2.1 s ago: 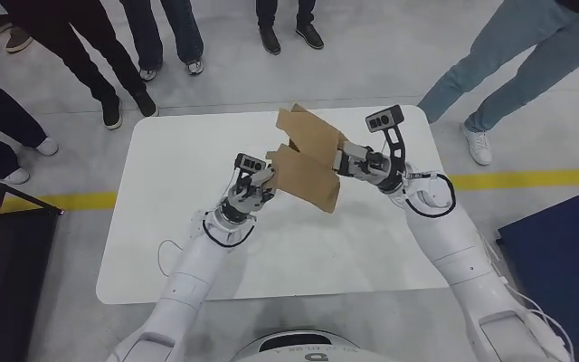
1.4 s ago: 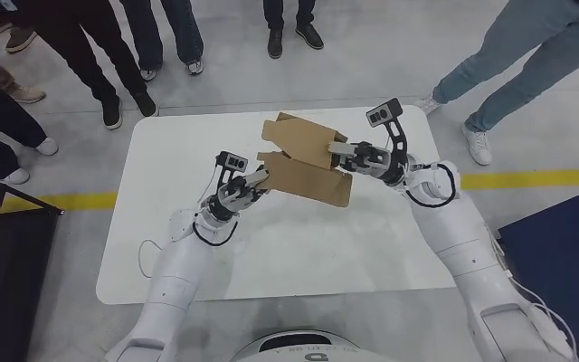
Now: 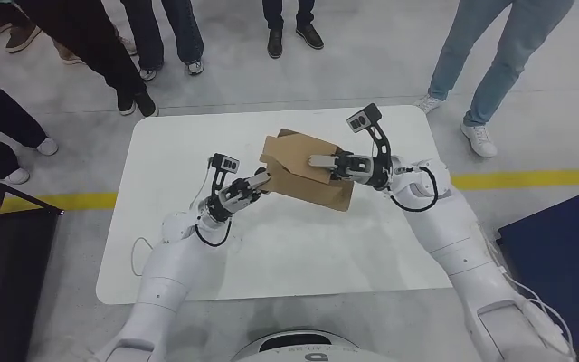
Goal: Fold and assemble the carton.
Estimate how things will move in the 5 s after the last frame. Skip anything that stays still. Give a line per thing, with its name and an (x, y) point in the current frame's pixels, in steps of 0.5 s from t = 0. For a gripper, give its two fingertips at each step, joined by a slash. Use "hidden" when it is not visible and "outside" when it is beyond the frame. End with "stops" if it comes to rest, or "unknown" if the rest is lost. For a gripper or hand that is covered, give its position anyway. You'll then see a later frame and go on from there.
brown cardboard carton: (307, 168) (316, 165) (314, 165) (328, 164) (347, 169) (342, 175) (341, 180) (340, 185) stops
robot's left gripper: (272, 174)/(272, 174) (264, 168)/(244, 164) (262, 187)/(231, 183) (272, 172)/(242, 180) (285, 163)/(260, 179) (285, 148)/(280, 168) (292, 147)/(299, 167) (292, 152)/(306, 171) (283, 147)/(295, 169) (289, 136)/(309, 158) (289, 137)/(316, 159)
robot's right gripper: (310, 158)/(305, 160) (317, 155)/(317, 155) (325, 147)/(324, 147) (341, 145)/(340, 146) (355, 147)/(354, 148) (347, 153)/(346, 153) (345, 160)/(345, 161) (346, 163)/(346, 164) (353, 161)/(353, 162) stops

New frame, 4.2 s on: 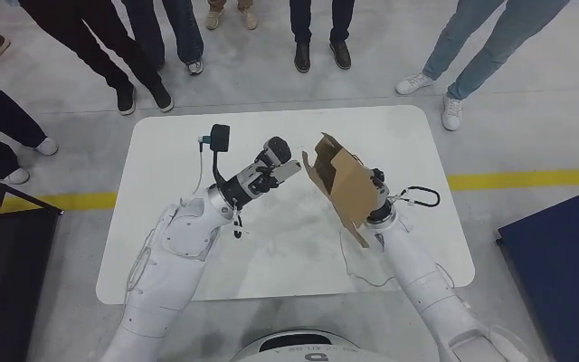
brown cardboard carton: (343, 186) (344, 187) (340, 184) (338, 185) (336, 182) (334, 183) (328, 191) (323, 197) (326, 193) (331, 187) (334, 187)
robot's left gripper: (285, 143)/(299, 166) (292, 137)/(316, 160) (289, 139)/(316, 160) (297, 142)/(322, 161) (298, 138)/(323, 160) (256, 158)/(266, 168) (269, 143)/(278, 152) (292, 150)/(305, 165) (285, 146)/(305, 167) (274, 128)/(291, 156) (295, 117)/(327, 147)
robot's right gripper: (354, 162)/(354, 162) (354, 163)/(353, 163) (352, 161)/(351, 162) (347, 161)/(347, 162) (344, 160)/(344, 160) (347, 158)/(346, 158) (334, 169)/(334, 170) (328, 172)/(328, 172) (326, 171)/(325, 171) (340, 157)/(340, 158) (343, 161)/(343, 161)

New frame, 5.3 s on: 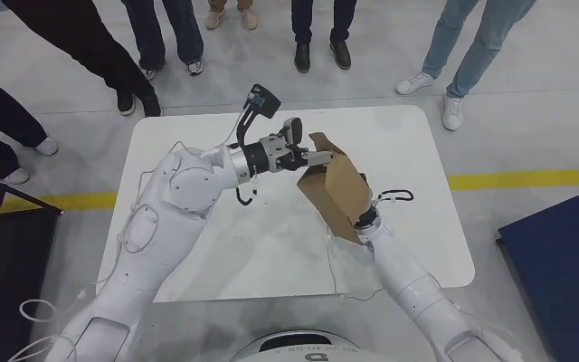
brown cardboard carton: (336, 188) (336, 188) (331, 195) (327, 201) (323, 210) (322, 210) stops
robot's left gripper: (301, 126)/(332, 158) (303, 129)/(332, 162) (282, 123)/(301, 142) (288, 133)/(280, 121) (286, 174)/(259, 110) (293, 180)/(268, 115) (302, 183)/(286, 118) (295, 177)/(275, 112) (300, 184)/(285, 120) (304, 184)/(289, 120) (309, 182)/(302, 137)
robot's right gripper: (342, 163)/(341, 163) (342, 163)/(342, 163) (341, 163)/(341, 163) (343, 162)/(343, 162) (326, 187)/(326, 188) (322, 187)/(321, 188) (322, 190)/(322, 190) stops

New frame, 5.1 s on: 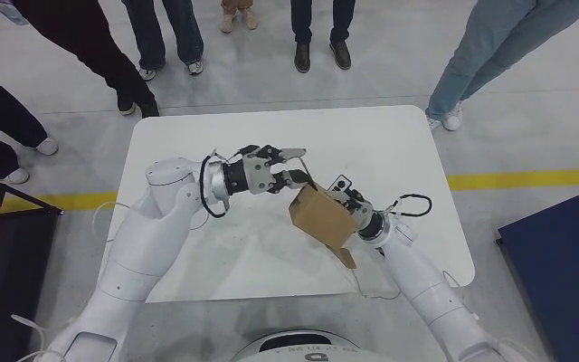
brown cardboard carton: (323, 214) (323, 213) (322, 212) (321, 212) (322, 209) (323, 205) (327, 201) (334, 198) (337, 196) (333, 197) (329, 198)
robot's left gripper: (309, 179)/(306, 147) (305, 174)/(304, 156) (303, 182)/(301, 156) (304, 184)/(304, 156) (303, 186)/(303, 169) (295, 190)/(295, 171) (292, 199)/(293, 174) (299, 205)/(303, 177) (305, 207)/(311, 178) (298, 208)/(304, 178) (298, 213)/(303, 184)
robot's right gripper: (325, 192)/(324, 192) (323, 191)/(323, 191) (321, 189)/(320, 190) (320, 188)/(320, 188) (321, 184)/(320, 184) (324, 178)/(324, 178) (324, 174)/(323, 175) (324, 171)/(324, 172) (332, 168)/(332, 168) (331, 169)/(330, 169) (329, 171)/(328, 172)

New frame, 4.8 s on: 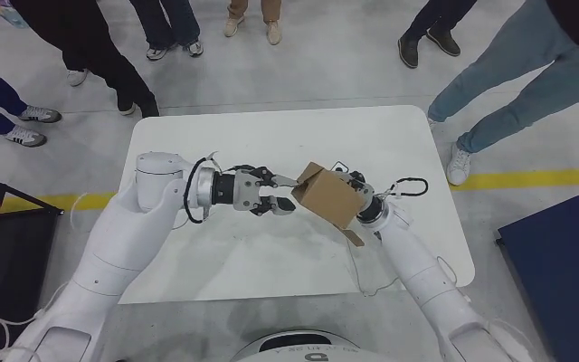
brown cardboard carton: (328, 197) (330, 199) (330, 200) (329, 198) (327, 197) (327, 193) (328, 189) (336, 195) (329, 200) (316, 206) (315, 206)
robot's left gripper: (295, 209)/(299, 179) (302, 212)/(308, 183) (307, 212)/(314, 184) (305, 207)/(312, 175) (283, 206)/(283, 150) (269, 187)/(248, 127) (234, 193)/(202, 139) stops
robot's right gripper: (329, 170)/(328, 171) (330, 172)/(330, 173) (329, 174)/(329, 174) (330, 173)/(330, 174) (327, 170)/(326, 171) (324, 162)/(324, 163) (306, 157)/(306, 158) (308, 190)/(308, 190) (303, 202)/(304, 202) (264, 190)/(309, 193) (307, 148)/(313, 157)

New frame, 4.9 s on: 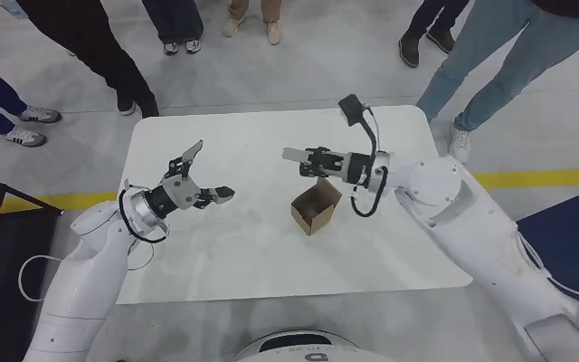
brown cardboard carton: (315, 206) (315, 206) (315, 206) (315, 206) (314, 206) (312, 199) (309, 195) (307, 194) (304, 195) (299, 202) (296, 203)
robot's left gripper: (234, 193)/(201, 140) (234, 193)/(201, 140) (255, 193)/(255, 155) (262, 193)/(274, 164) (288, 188)/(306, 159) (294, 193)/(308, 163) (283, 187)/(290, 157) (261, 214)/(260, 188) (253, 211)/(248, 186) (251, 208)/(245, 183) (250, 207)/(243, 181)
robot's right gripper: (285, 151)/(300, 160) (359, 176)/(349, 189) (348, 200)/(338, 216) (347, 211)/(329, 229) (338, 206)/(321, 221) (335, 190)/(322, 205) (343, 177)/(339, 192) (320, 188)/(329, 197) (307, 195)/(320, 198) (305, 203)/(317, 202) (307, 203)/(308, 203)

